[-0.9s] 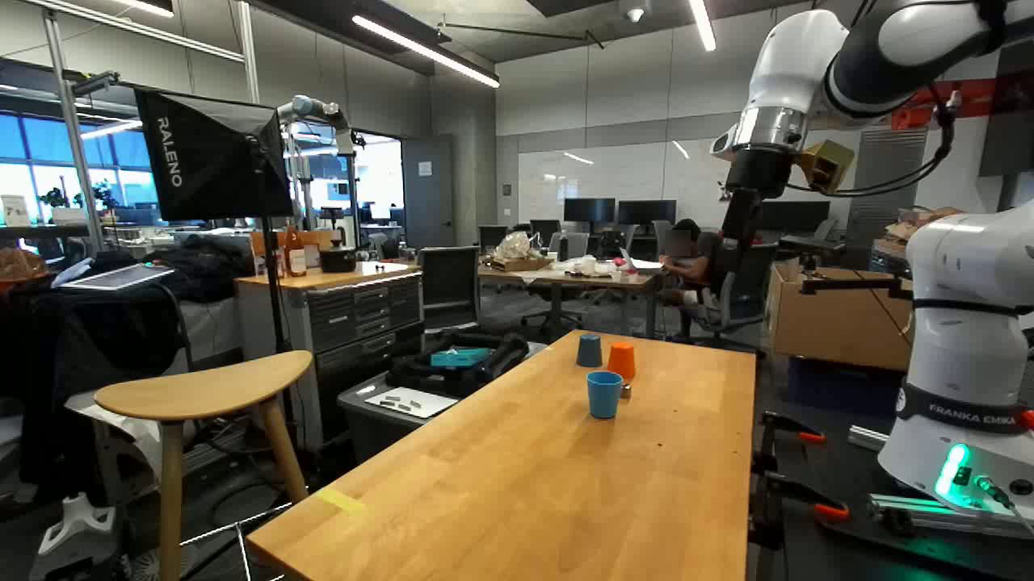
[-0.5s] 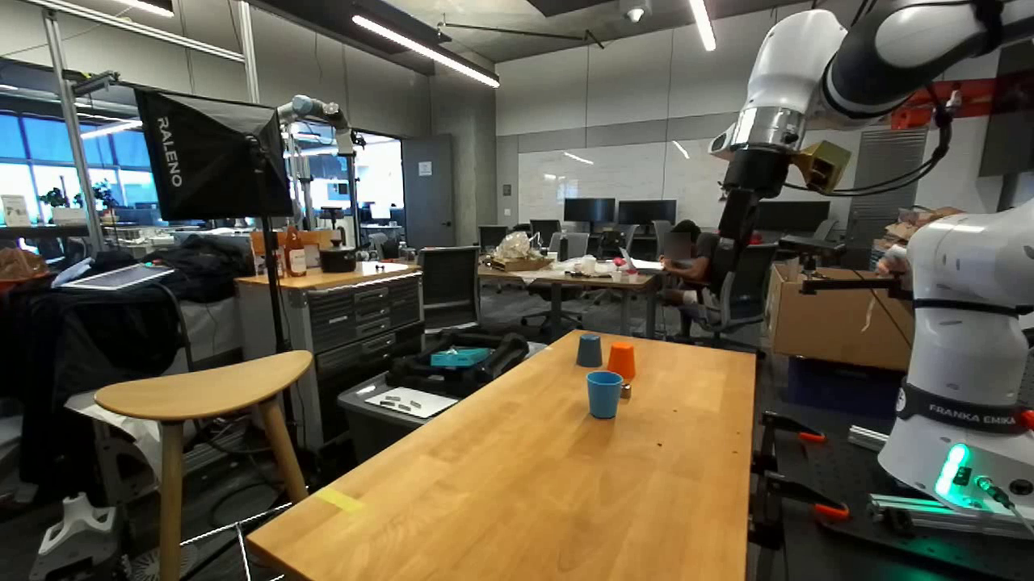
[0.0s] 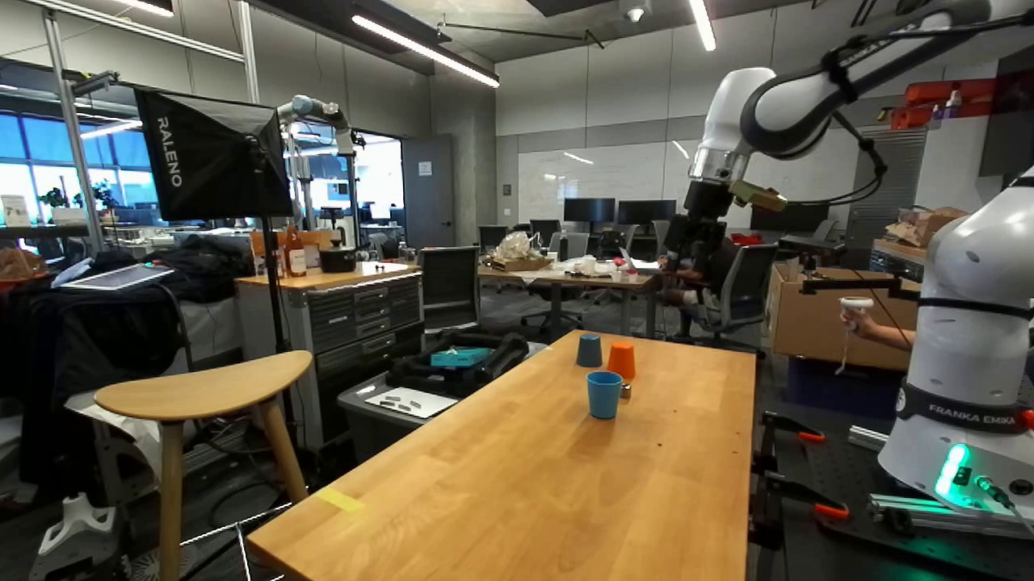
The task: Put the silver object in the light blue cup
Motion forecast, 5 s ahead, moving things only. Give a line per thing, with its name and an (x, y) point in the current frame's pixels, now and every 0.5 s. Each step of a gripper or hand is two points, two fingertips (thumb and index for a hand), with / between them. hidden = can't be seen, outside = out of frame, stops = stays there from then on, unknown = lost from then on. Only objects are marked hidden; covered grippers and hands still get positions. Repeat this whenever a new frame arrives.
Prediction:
small silver object: (625, 391) (625, 391) (625, 391) (625, 391) (625, 391) (625, 391) (622, 391) (618, 368) (614, 364) (609, 365) hidden
human hand: (856, 307)/(842, 313) (906, 255)/(892, 265) (850, 294)/(835, 302) (843, 304)/(827, 310) (842, 316)/(826, 321) (843, 318)/(826, 324) (856, 295)/(840, 302) (870, 255)/(852, 265) (855, 266)/(837, 275) (834, 289)/(816, 297) (838, 290)/(820, 297)
gripper: (696, 271)/(672, 271) (703, 309)/(672, 313) (688, 330)/(653, 334) (654, 359)/(617, 360) (642, 383)/(605, 383) (637, 395)/(607, 395) (624, 396)/(612, 396) (625, 379)/(612, 379) (620, 354)/(607, 354) (616, 369)/(603, 369) (611, 383)/(596, 383)

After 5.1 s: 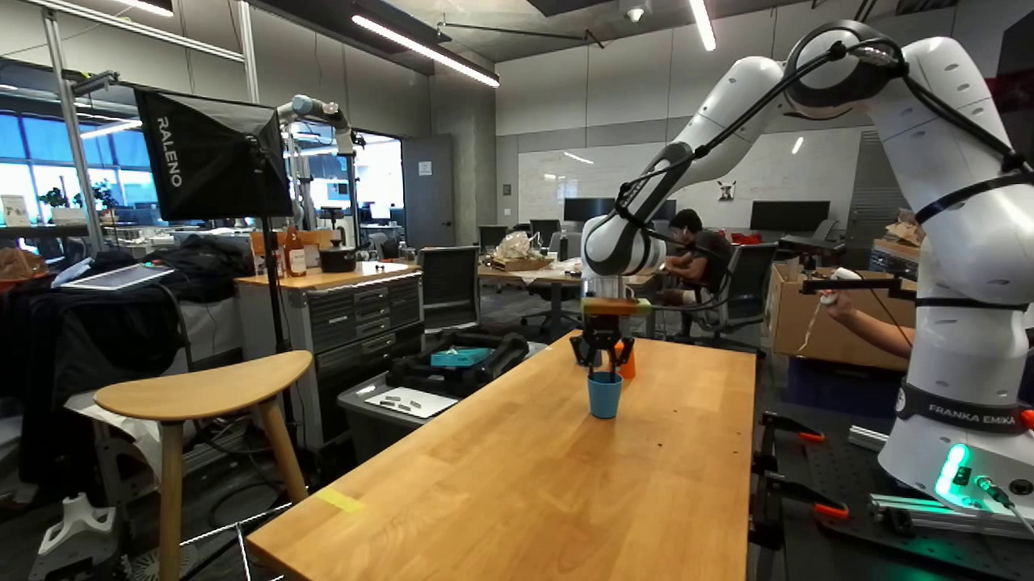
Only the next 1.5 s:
human hand: (838, 290)/(821, 297) (857, 247)/(840, 258) (868, 223)/(851, 232) (874, 208)/(856, 216)
gripper: (612, 383)/(594, 383) (604, 379)/(601, 379) (643, 338)/(629, 342) (659, 285)/(638, 302)

